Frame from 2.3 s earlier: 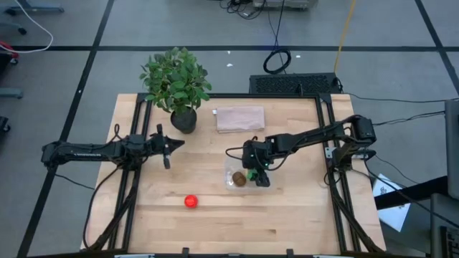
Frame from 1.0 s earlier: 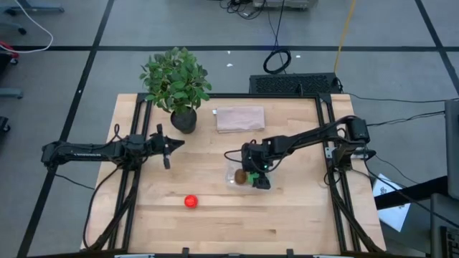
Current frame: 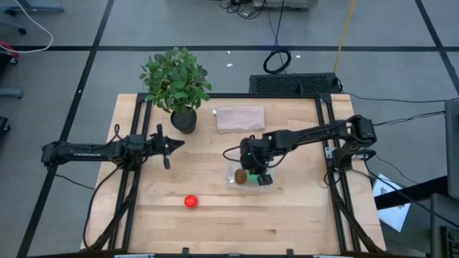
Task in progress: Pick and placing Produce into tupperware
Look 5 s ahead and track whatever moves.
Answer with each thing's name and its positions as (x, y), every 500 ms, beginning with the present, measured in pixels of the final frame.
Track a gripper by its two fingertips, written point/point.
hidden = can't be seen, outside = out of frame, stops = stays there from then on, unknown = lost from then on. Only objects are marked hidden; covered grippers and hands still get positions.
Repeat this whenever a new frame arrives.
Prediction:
robot's right gripper: (249, 174)/(248, 172) (251, 159)/(251, 159) (278, 141)/(278, 141) (296, 129)/(296, 129) (314, 127)/(314, 127) (312, 141)/(312, 141) (311, 141)/(311, 141) (295, 148)/(295, 148) (293, 154)/(293, 154) stops

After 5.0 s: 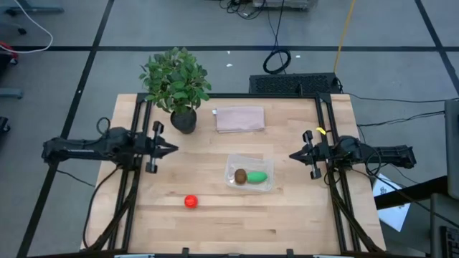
robot's left gripper: (179, 148)/(179, 150) (186, 157)/(185, 159) (197, 163)/(194, 175) (192, 174)/(191, 190) (188, 187)/(189, 202) (193, 193)/(194, 209) stops

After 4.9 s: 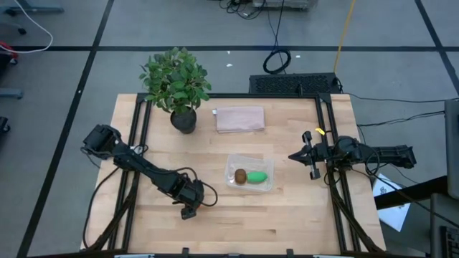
red toy tomato: hidden hidden hidden hidden hidden hidden (191, 169) (186, 161) (181, 153) (181, 156) (180, 159)
robot's left gripper: (191, 192)/(194, 208) (192, 190)/(195, 206) (192, 192)/(194, 203) (192, 190)/(193, 201) (193, 180)/(193, 192) (196, 169)/(193, 181) (202, 165)/(198, 178) (198, 158)/(193, 171) (190, 148)/(186, 163) (190, 153)/(186, 166) (188, 153)/(184, 167)

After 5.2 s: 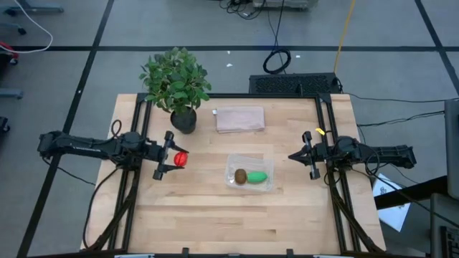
red toy tomato: (180, 159) (180, 159) (180, 158) (182, 151) (190, 144) (209, 138) (227, 135) (243, 144) (244, 150) (243, 156) (241, 162)
robot's left gripper: (188, 154)/(184, 168) (188, 154)/(185, 168) (188, 154)/(185, 168) (187, 146)/(186, 160) (197, 138)/(196, 153) (216, 128)/(215, 143) (235, 129)/(231, 143) (251, 140)/(247, 152) (251, 150)/(247, 161) (247, 158)/(243, 168) (246, 162)/(242, 172)

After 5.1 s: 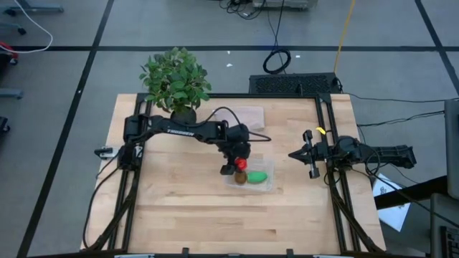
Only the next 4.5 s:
green toy cucumber: (257, 176) (255, 174) (253, 170) (252, 163) stops
red toy tomato: (240, 163) (236, 166) (234, 168) (234, 168) (233, 167) (232, 166) stops
clear plastic container: (250, 173) (246, 172) (243, 170) (242, 167) stops
robot's left gripper: (246, 162)/(242, 172) (240, 160)/(236, 171) (237, 167)/(233, 176) (236, 166)/(231, 175) (238, 164)/(232, 177) (242, 155)/(235, 170) (228, 149)/(226, 153) (215, 149)/(215, 150) (201, 143)/(201, 143) (180, 128)/(180, 128)

